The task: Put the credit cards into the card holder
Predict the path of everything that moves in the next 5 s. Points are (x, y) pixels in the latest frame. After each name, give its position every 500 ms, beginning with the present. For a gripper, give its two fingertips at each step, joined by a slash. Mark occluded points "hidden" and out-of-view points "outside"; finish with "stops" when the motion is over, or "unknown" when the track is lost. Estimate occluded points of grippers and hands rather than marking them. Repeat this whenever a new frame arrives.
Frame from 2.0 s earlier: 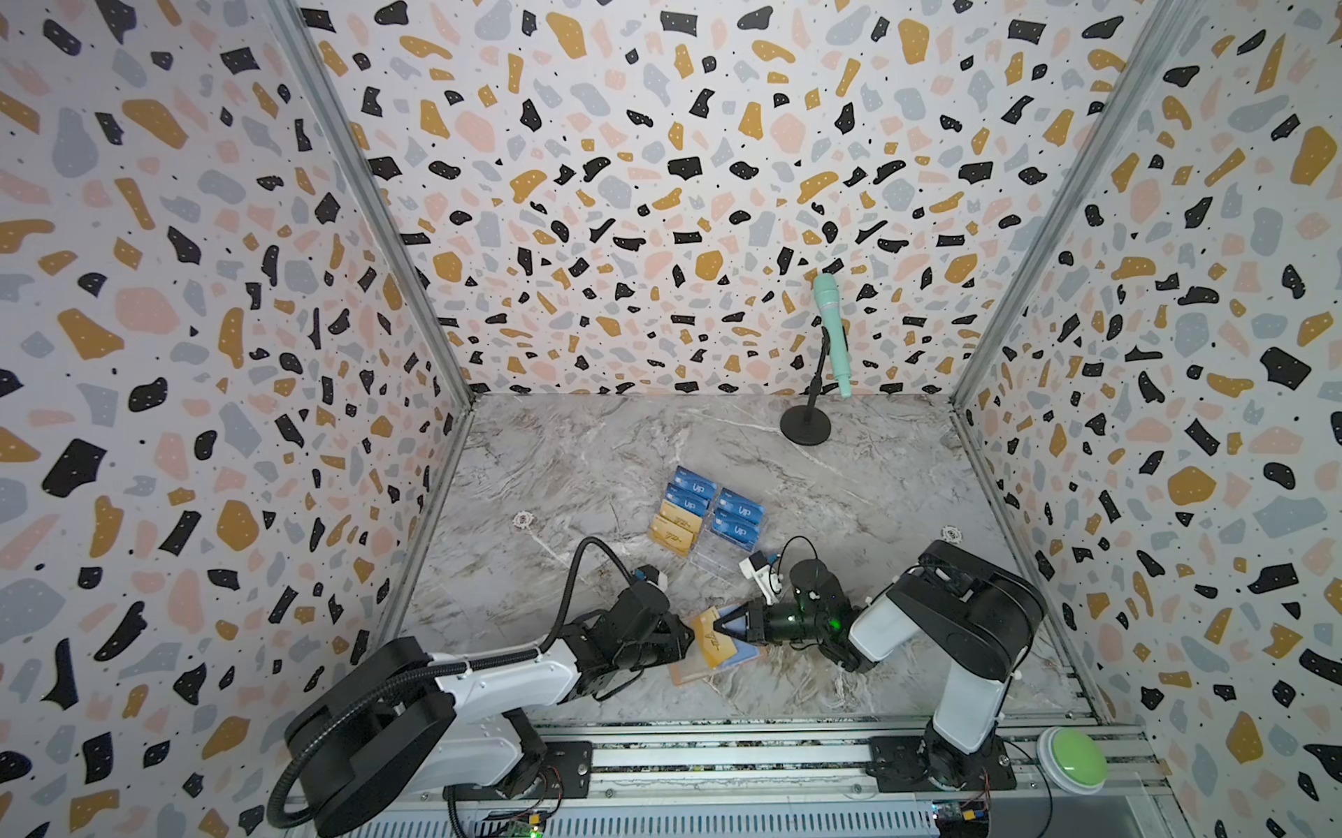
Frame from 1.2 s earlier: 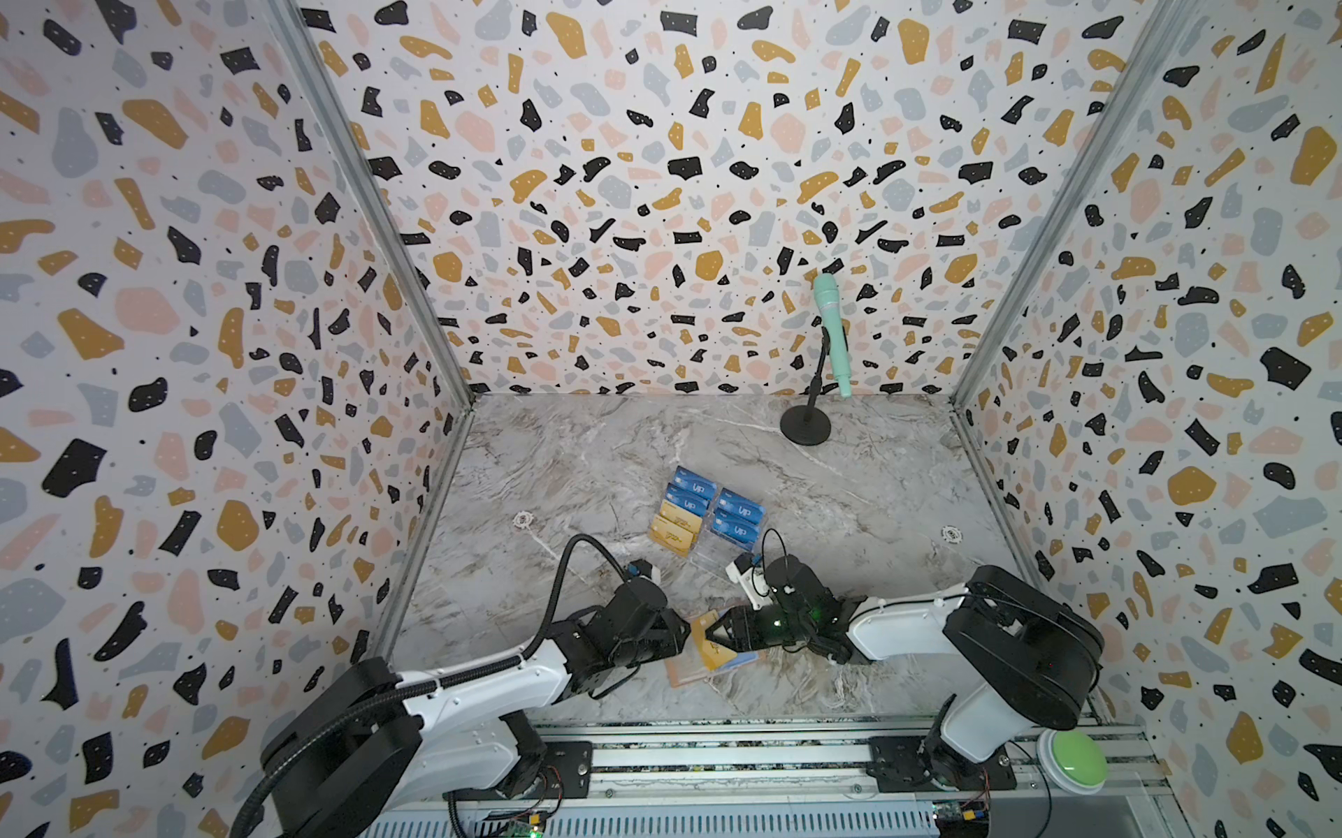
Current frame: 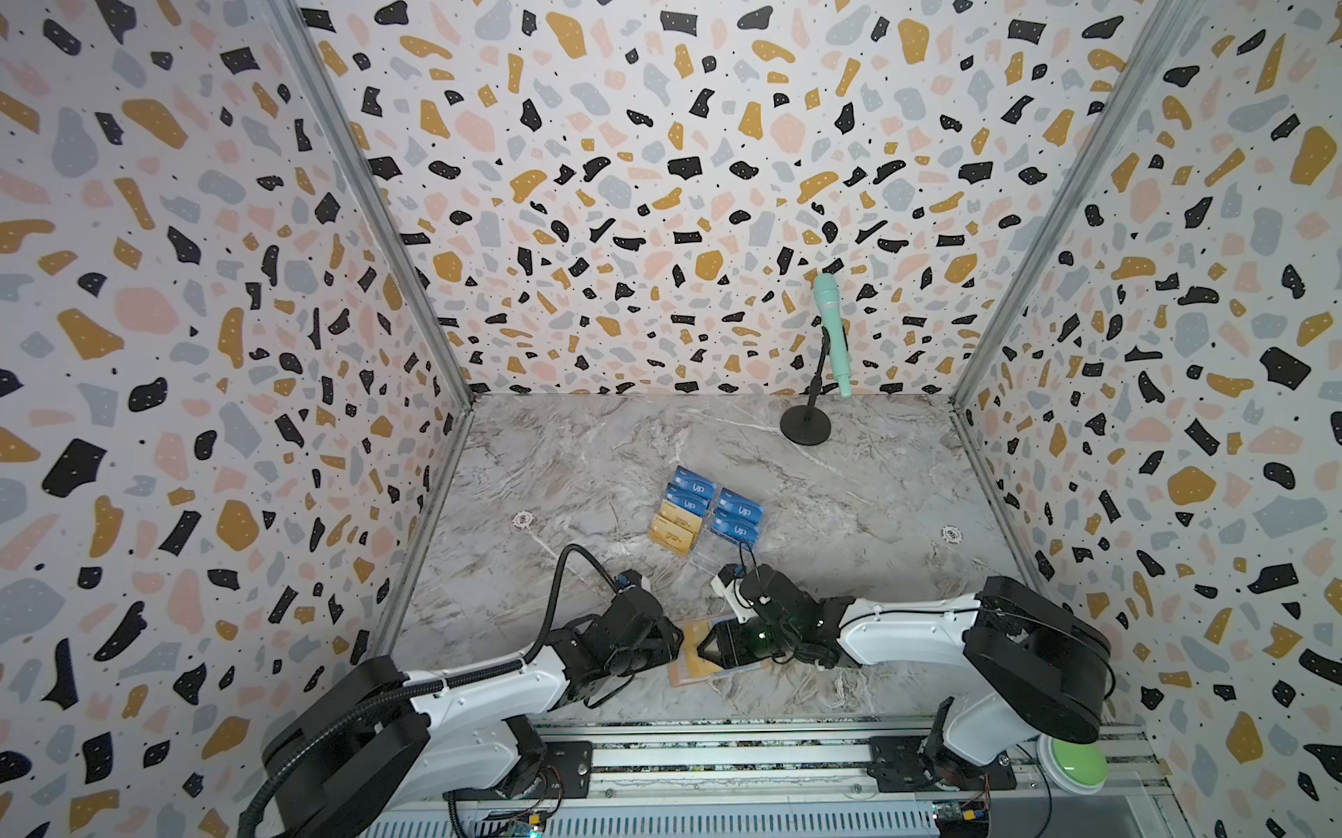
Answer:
robot's left gripper: (666, 643)/(683, 637) (670, 641)/(686, 636) (664, 642)/(682, 636) (676, 628)/(694, 624) (703, 641)/(718, 637) (702, 639)/(718, 636) (723, 642)/(738, 638) (730, 639)/(744, 634) (727, 639)/(742, 635) (732, 639)/(747, 635) (738, 642)/(752, 637)
robot's right gripper: (697, 652)/(714, 649) (689, 657)/(706, 653) (695, 656)/(713, 651) (717, 633)/(727, 630) (748, 635)/(751, 634) (758, 641)/(761, 640) stops

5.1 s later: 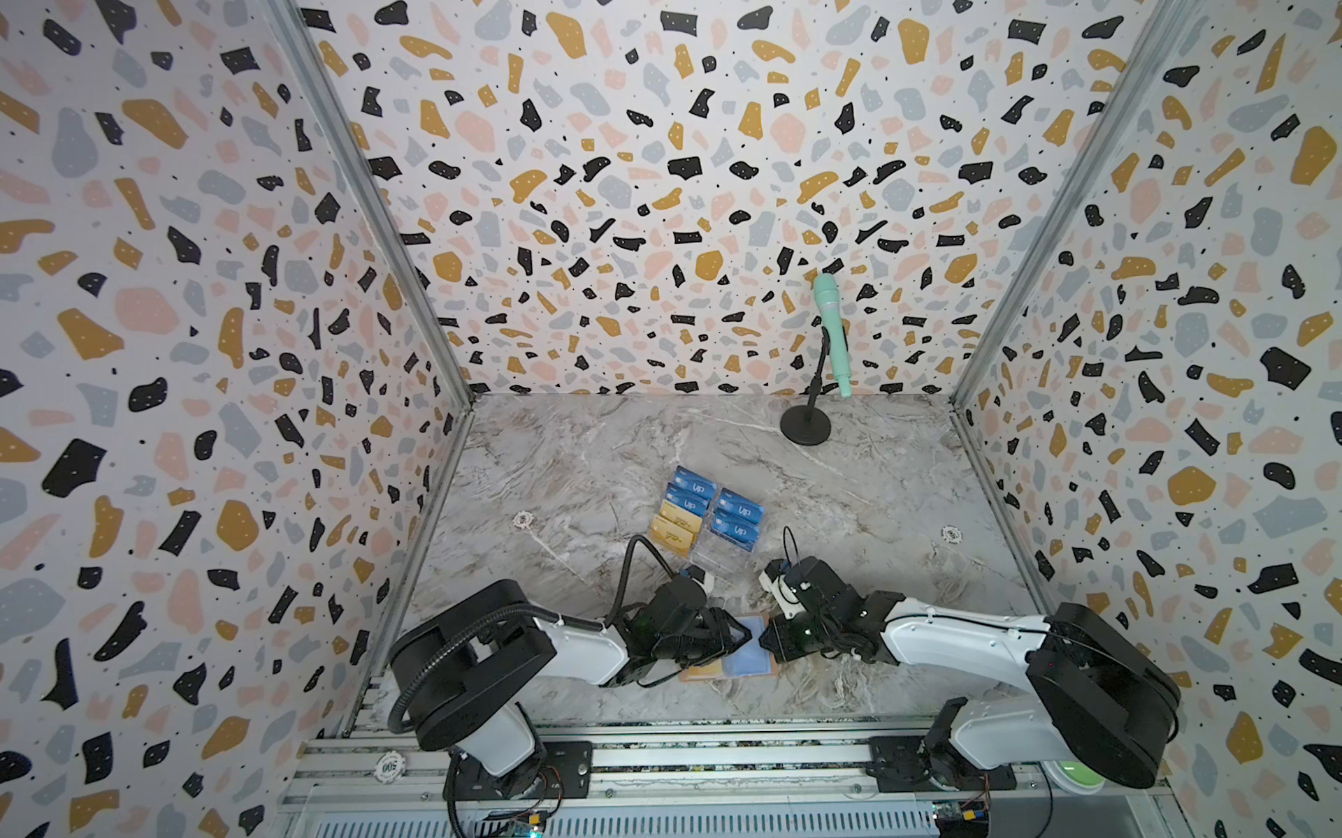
robot's left gripper: (737, 643)/(751, 637) (740, 642)/(744, 640) (739, 640)/(740, 640) (736, 643)/(736, 643) (735, 644)/(735, 643) (731, 643)/(742, 637) (696, 627)/(717, 620) (688, 617)/(703, 612) (693, 642)/(708, 637) (678, 630)/(694, 624) (636, 614)/(655, 607)
robot's right gripper: (758, 641)/(761, 641) (758, 637)/(760, 637) (761, 632)/(763, 631) (760, 630)/(762, 630) (752, 632)/(754, 631) (745, 642)/(747, 641) (731, 655)/(732, 654) (713, 654)/(714, 653) (710, 639)/(711, 638) (689, 537)/(692, 536) (668, 510)/(674, 507)

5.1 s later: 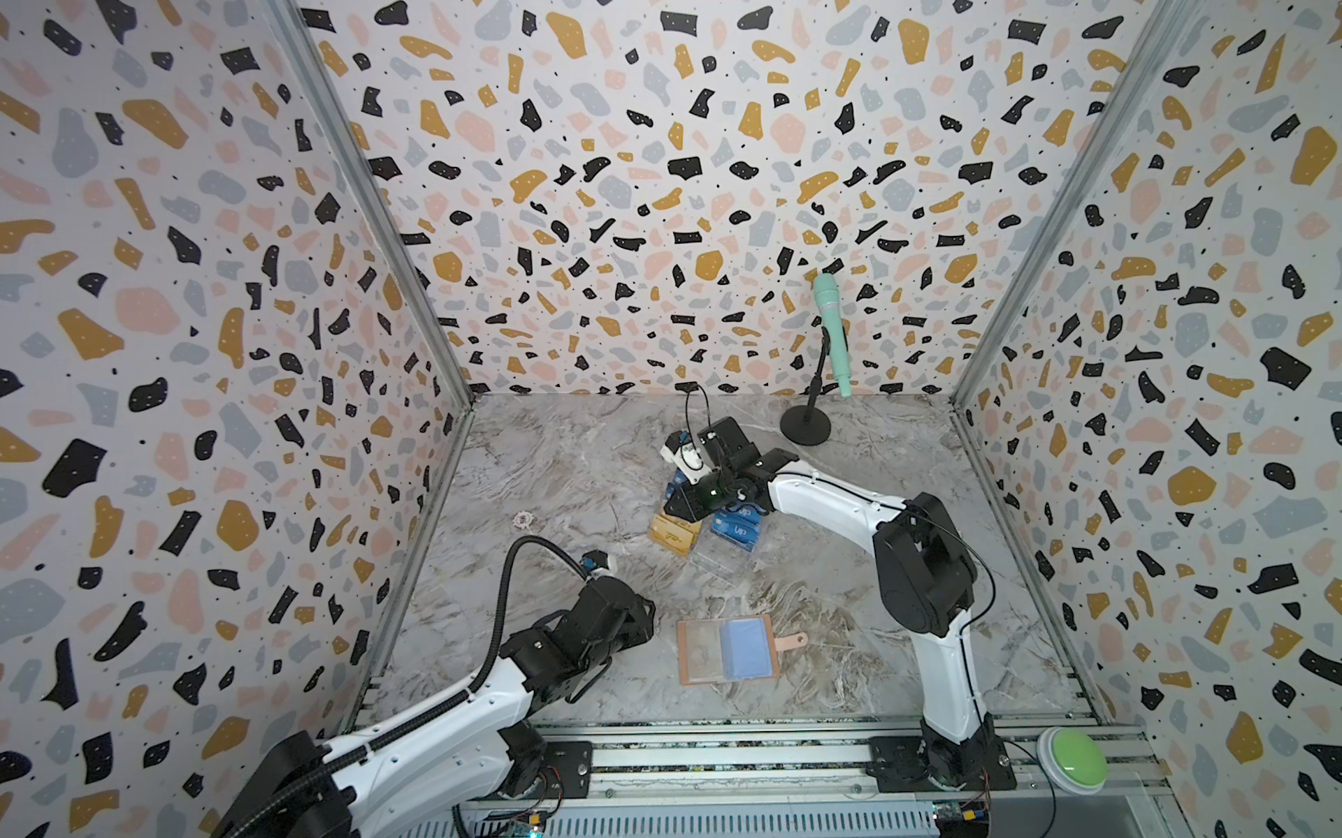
yellow credit card: (671, 534) (671, 534) (671, 534) (671, 534) (670, 534) (669, 534) (671, 527) (690, 529) (720, 568) (734, 616) (743, 646)
robot's left gripper: (633, 612)/(652, 606) (628, 615)/(648, 608) (628, 612)/(648, 605) (627, 614)/(647, 607) (626, 615)/(646, 607) (626, 615)/(646, 608) (626, 606)/(647, 598) (629, 595)/(649, 588) (645, 591)/(664, 586) (684, 623)/(700, 620) (705, 620)/(714, 618)
robot's right gripper: (665, 509)/(671, 506) (658, 519)/(667, 513) (659, 525)/(668, 519) (660, 530)/(665, 527) (659, 527)/(661, 526) (658, 523)/(658, 523) (661, 515)/(661, 515) (681, 500)/(681, 500) (729, 565)/(730, 565) (748, 621)/(748, 621) (747, 628)/(748, 628)

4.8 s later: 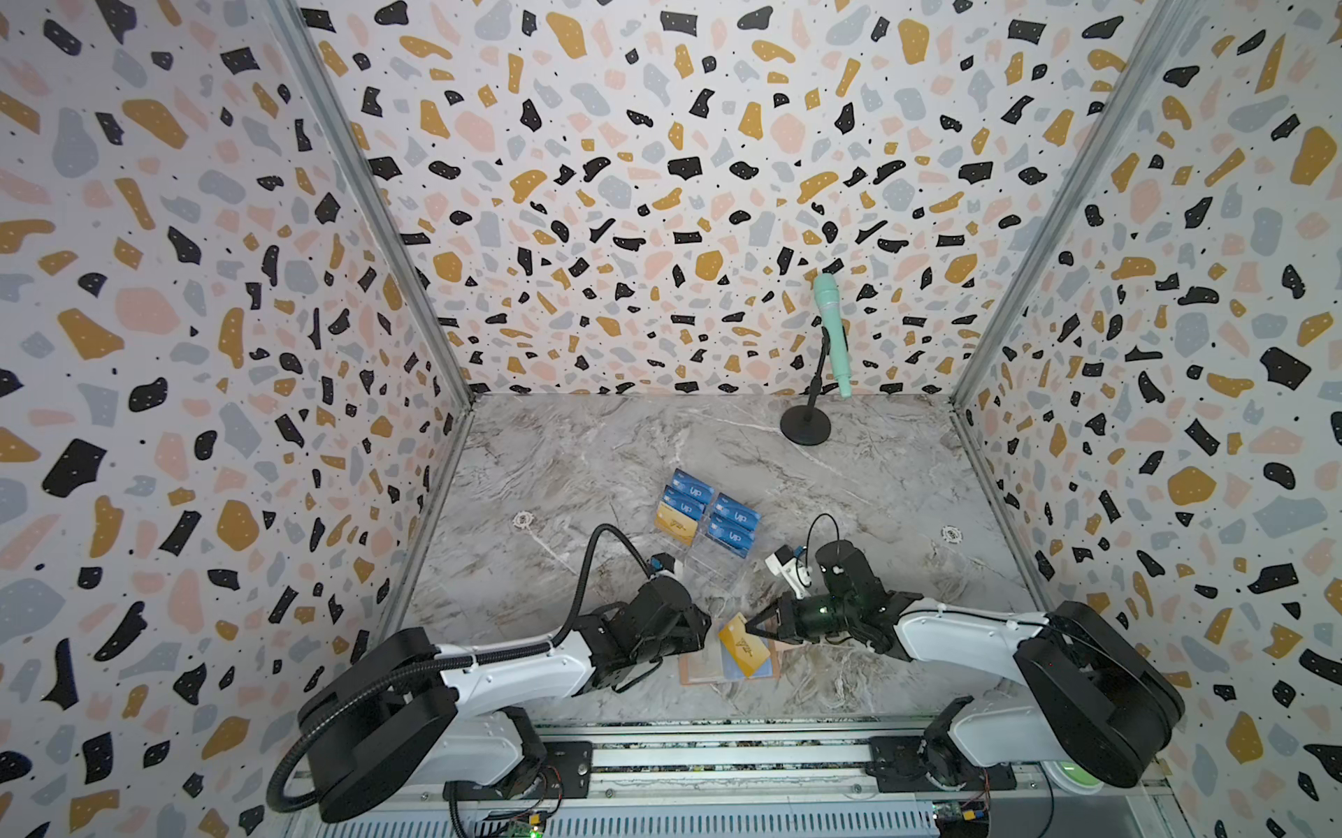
yellow credit card: (742, 645) (744, 647) (744, 648) (739, 649) (733, 647) (724, 645) (717, 643) stops
robot's left gripper: (698, 623)/(710, 621) (707, 624)/(713, 622) (699, 635)/(703, 634) (695, 637)/(700, 637) (693, 639)/(697, 638) (691, 641)/(695, 640) stops
robot's right gripper: (748, 627)/(748, 627) (748, 630)/(748, 630) (748, 632)/(748, 632) (744, 633)/(744, 633) (737, 630)/(737, 630) (730, 628)/(730, 628) (723, 625)/(723, 625) stops

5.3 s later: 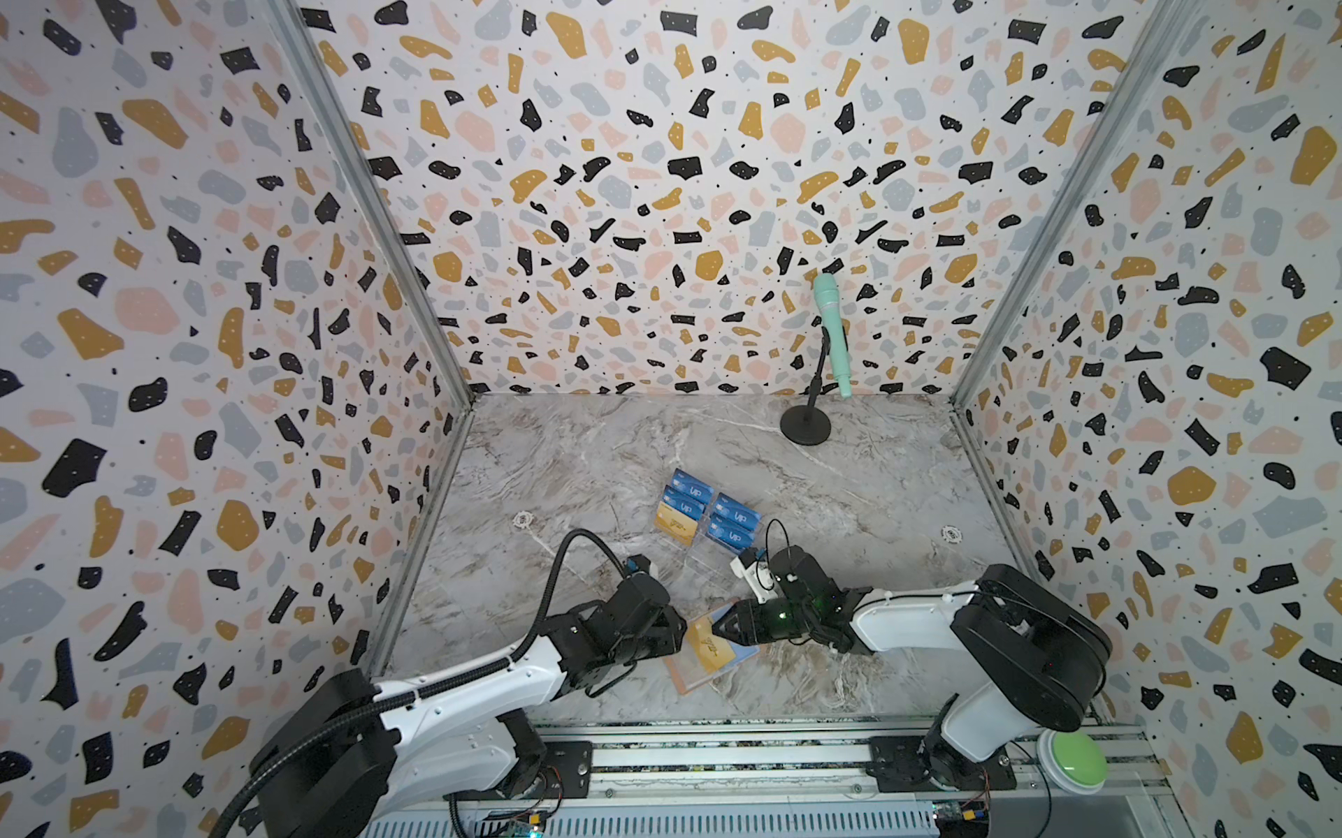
robot's left gripper: (667, 630)/(686, 626) (655, 652)/(676, 644) (666, 647)/(687, 640) (668, 644)/(688, 638) (668, 644)/(688, 637) (666, 640)/(687, 635) (696, 637)/(714, 633) (721, 646)/(738, 642) stops
robot's right gripper: (714, 629)/(725, 628) (705, 647)/(718, 644) (695, 656)/(709, 654) (688, 662)/(703, 660) (693, 651)/(711, 647) (717, 650)/(732, 647) (736, 649)/(743, 648) stops

